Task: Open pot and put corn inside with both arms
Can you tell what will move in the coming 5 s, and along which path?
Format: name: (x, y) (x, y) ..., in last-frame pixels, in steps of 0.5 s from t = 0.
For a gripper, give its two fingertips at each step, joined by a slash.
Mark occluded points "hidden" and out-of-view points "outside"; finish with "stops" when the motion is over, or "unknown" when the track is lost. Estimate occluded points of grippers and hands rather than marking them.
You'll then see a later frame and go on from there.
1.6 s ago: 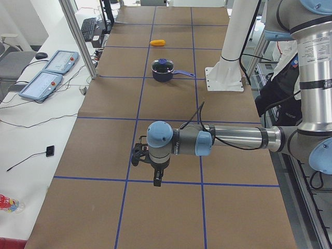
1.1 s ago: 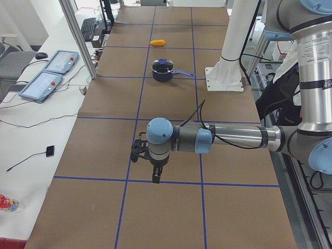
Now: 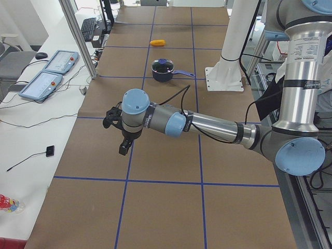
glass lid with blue knob: (162, 65) (162, 65) (162, 65) (162, 65) (162, 65) (162, 65) (163, 65) (163, 64) (164, 64) (166, 68) (163, 84)
left gripper: (122, 155)/(124, 153) (129, 126)/(131, 124) (137, 98)/(138, 96) (144, 80)/(146, 79) (152, 72)/(154, 70) (160, 63)/(161, 61) (163, 62)/(164, 60) (165, 61)/(166, 59) (167, 62)/(167, 60) (169, 66)/(169, 64) (164, 83)/(165, 81)

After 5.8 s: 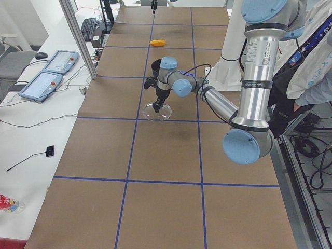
glass lid with blue knob: (157, 111) (156, 119) (156, 127) stops
yellow corn cob: (158, 43) (158, 43) (158, 43) (158, 43) (158, 43) (157, 43) (156, 42) (154, 42) (153, 42) (153, 48) (154, 54)
left gripper: (156, 111)/(157, 108) (155, 120)/(156, 117) (154, 129)/(156, 126) (144, 140)/(146, 138) (132, 152)/(134, 149) (121, 164)/(123, 161) (121, 171)/(124, 168) (122, 178)/(124, 175) (122, 185)/(125, 182) (126, 187)/(128, 183) (129, 188)/(131, 185)
right gripper: (154, 14)/(154, 13) (154, 14)/(154, 13) (154, 14)/(154, 13) (155, 21)/(155, 19) (155, 28)/(156, 27) (156, 35)/(157, 33) (156, 37)/(156, 36) (156, 40)/(156, 38) (156, 43)/(156, 41) (156, 49)/(156, 47) (156, 55)/(157, 52)

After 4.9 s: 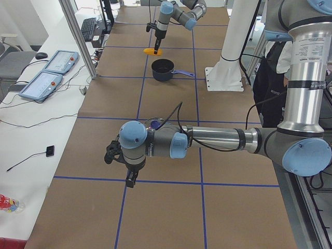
yellow corn cob: (153, 52) (157, 60) (162, 67) (164, 71) stops
left gripper: (129, 188)/(131, 185) (130, 188)/(132, 185) (131, 188)/(132, 185) (137, 191)/(138, 188) (143, 192)/(143, 189) (145, 190)/(146, 187) (148, 187)/(149, 184) (150, 187)/(151, 184) (151, 188)/(152, 185) stops
right gripper: (156, 54)/(156, 51) (158, 57)/(158, 55) (160, 60)/(161, 58) (154, 55)/(155, 53) (148, 48)/(148, 47) outside outside outside outside outside outside

